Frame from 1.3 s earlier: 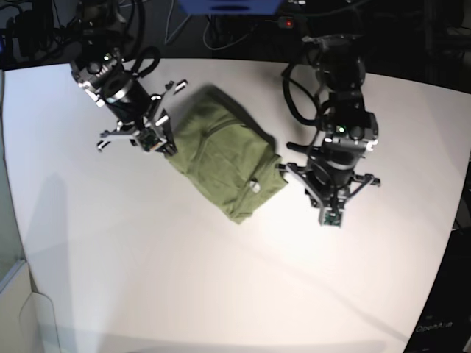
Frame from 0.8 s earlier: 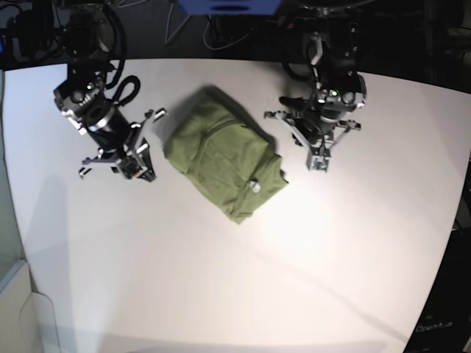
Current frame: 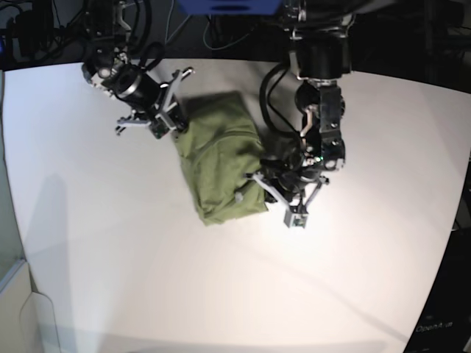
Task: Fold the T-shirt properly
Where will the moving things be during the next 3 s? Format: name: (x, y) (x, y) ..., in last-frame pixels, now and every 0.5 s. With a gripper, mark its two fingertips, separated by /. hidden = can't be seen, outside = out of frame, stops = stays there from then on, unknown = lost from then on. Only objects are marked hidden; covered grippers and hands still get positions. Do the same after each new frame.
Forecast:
robot's left gripper: (269, 195)/(268, 195) (255, 207)/(254, 207) (346, 157)/(345, 157) (372, 70)/(371, 69) (336, 4)/(335, 4) (290, 5)/(289, 5) (302, 16)/(301, 16)
robot's right gripper: (186, 133)/(185, 134) (198, 115)/(197, 115) (149, 113)/(148, 113) (127, 56)/(126, 57) (152, 6)/(152, 6) (153, 21)/(152, 21) (139, 24)/(139, 24)

